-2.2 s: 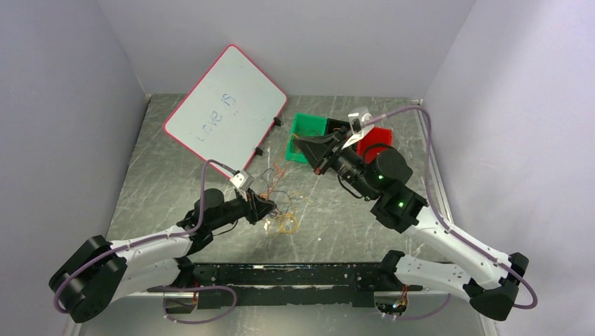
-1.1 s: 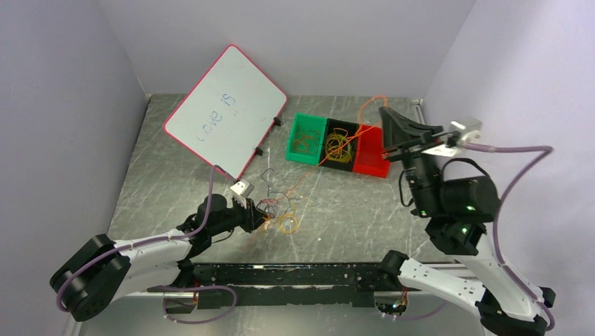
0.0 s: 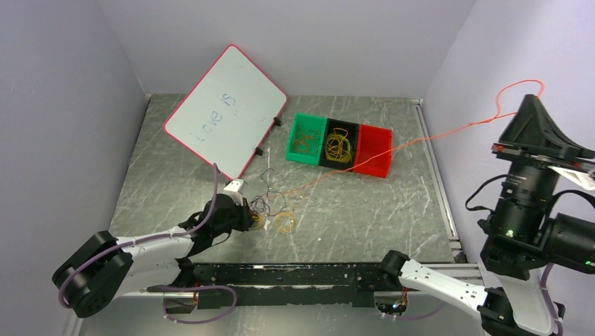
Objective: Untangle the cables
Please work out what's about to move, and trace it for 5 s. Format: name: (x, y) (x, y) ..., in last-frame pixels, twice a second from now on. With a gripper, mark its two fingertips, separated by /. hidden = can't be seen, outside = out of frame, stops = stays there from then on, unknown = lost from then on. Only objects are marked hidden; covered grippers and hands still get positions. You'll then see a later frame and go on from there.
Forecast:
orange cable: (404, 146) (478, 146) (474, 156) (367, 147) (335, 160) (325, 159) (323, 152) (320, 148) (315, 154) (302, 159) (296, 158)
dark purple cable: (263, 199) (251, 196) (249, 198) (250, 203) stops
robot's left gripper: (257, 216)/(257, 216) (247, 214)/(247, 214) (253, 209)/(254, 209) (240, 197)/(264, 200) (240, 178)/(262, 188) (280, 166)/(293, 185) (304, 167)/(313, 187) (316, 160)/(323, 173) (309, 160)/(309, 160) (315, 129)/(316, 129) (319, 124)/(319, 124)
robot's right gripper: (534, 93)/(534, 94) outside (562, 83)/(563, 83) (406, 91)/(406, 91) (349, 110)/(349, 110) (344, 107)/(344, 107) (349, 96)/(349, 96) (346, 93)/(346, 93) (363, 113)/(364, 113) (350, 164)/(360, 164) (329, 171)/(347, 159)

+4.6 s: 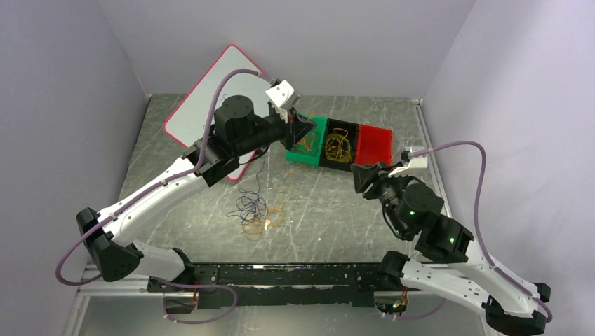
orange cable: (297, 158) (295, 158) (292, 158) (287, 158) (290, 160) (287, 163) (285, 166) (290, 154) (301, 130) (303, 110) (306, 107)
robot's left gripper: (317, 125)/(317, 125) (318, 124)/(319, 124) (313, 124)/(313, 124) (301, 127)/(301, 127) (300, 137)/(300, 137) (299, 138)/(299, 139) (297, 138)/(298, 138) (285, 137)/(292, 148) (271, 157)/(282, 167) (261, 185)/(273, 191) (254, 189)/(266, 193)
robot's right gripper: (353, 164)/(364, 163) (318, 173)/(338, 157) (293, 175)/(314, 153) (292, 175)/(310, 151) (286, 173)/(301, 151) (280, 166)/(289, 152) (285, 157)/(286, 155) (293, 145)/(293, 145) (305, 127)/(305, 127) (308, 109)/(308, 109) (310, 96)/(310, 96)

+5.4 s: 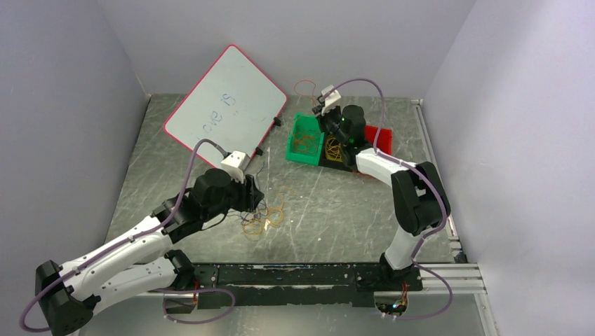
orange cable: (305, 113) (308, 116) (303, 125) (300, 125) (301, 139) (303, 141) stops
robot's right gripper: (314, 108)/(314, 108) (325, 104)/(325, 104) (309, 118)/(309, 118) (302, 122)/(302, 122) (305, 131)/(307, 130) (304, 131)/(315, 129) (309, 122)/(321, 119) (310, 120)/(317, 118) (297, 135)/(301, 133) (301, 142)/(303, 141) (306, 140)/(309, 139)

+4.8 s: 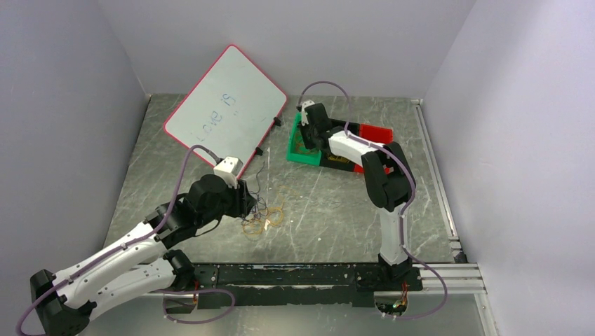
yellow cable: (266, 217) (266, 217) (266, 217) (266, 217) (266, 219) (266, 220) (266, 220) (267, 218) (280, 201) (302, 164) (334, 150)
robot's left gripper: (245, 197)/(256, 200) (244, 197)/(255, 200) (243, 195)/(257, 197) (259, 204)/(270, 207) (267, 202)/(277, 206) (246, 210)/(259, 212) (245, 209)/(258, 211) (247, 211)/(259, 212) (254, 215)/(255, 215) (255, 214)/(256, 214) (260, 213)/(260, 213)
robot's right gripper: (306, 142)/(308, 141) (297, 128)/(306, 125) (307, 147)/(319, 143) (330, 167)/(345, 166) (320, 186)/(333, 185) (289, 206)/(301, 204) (278, 217)/(289, 215) (282, 208)/(282, 208) (298, 185)/(298, 185) (330, 143)/(330, 143) (373, 123)/(373, 123)

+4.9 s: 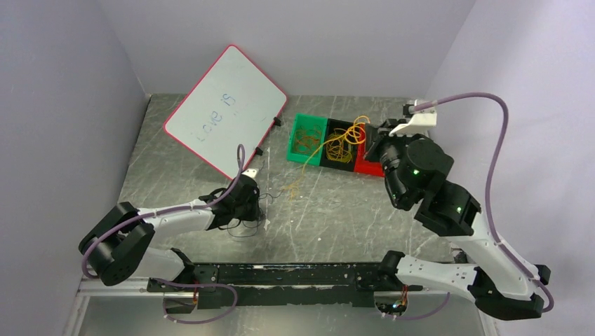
yellow cable: (328, 151) (381, 142) (419, 137) (347, 141) (344, 133) (346, 124) (345, 123) (341, 134) (341, 140) (339, 144) (339, 145)
dark purple cable: (254, 209) (255, 210) (255, 210) (265, 222) stops
robot's left gripper: (260, 213)/(260, 213) (261, 213)/(261, 213) (261, 213)/(262, 213) (276, 231)/(276, 231) (275, 220)/(280, 222) (271, 222)/(276, 223) (271, 222)/(275, 223) (270, 223)/(274, 224) (269, 224)/(273, 225) (266, 220)/(273, 222) (262, 218)/(273, 221)
robot's right gripper: (368, 124)/(369, 124) (426, 111)/(426, 111) (470, 109)/(470, 109) (368, 114)/(368, 114) (359, 101)/(359, 101) (358, 91)/(358, 91) (354, 96)/(354, 96) (349, 114)/(349, 114) (352, 119)/(352, 119) (345, 132)/(345, 132) (342, 143)/(342, 143)

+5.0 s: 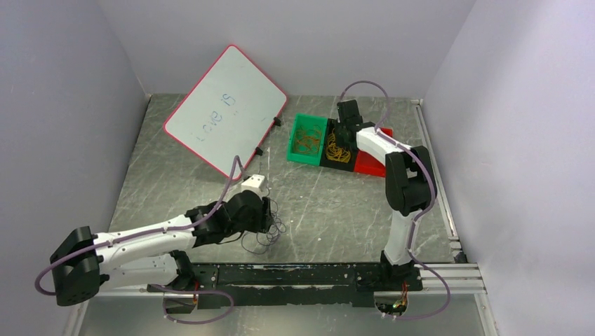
dark purple cable: (263, 222) (263, 222) (263, 222) (263, 222) (263, 222) (263, 222) (263, 222) (263, 222) (265, 220) (268, 208) (269, 204)
robot's left gripper: (262, 217)/(273, 220) (257, 214)/(271, 217) (254, 212)/(269, 215) (239, 198)/(253, 199) (237, 195)/(251, 196) (236, 197)/(250, 197) (235, 197)/(249, 197) (234, 198)/(248, 198) (233, 198)/(247, 198) (249, 190)/(262, 194) (267, 184)/(277, 189)
robot's right gripper: (342, 144)/(342, 144) (338, 133)/(344, 133) (339, 121)/(350, 120) (318, 139)/(330, 137) (283, 187)/(293, 181) (270, 204)/(275, 195) (264, 206)/(268, 197) (264, 199)/(265, 196) (267, 184)/(267, 184) (280, 162)/(280, 162) (281, 159)/(281, 159)

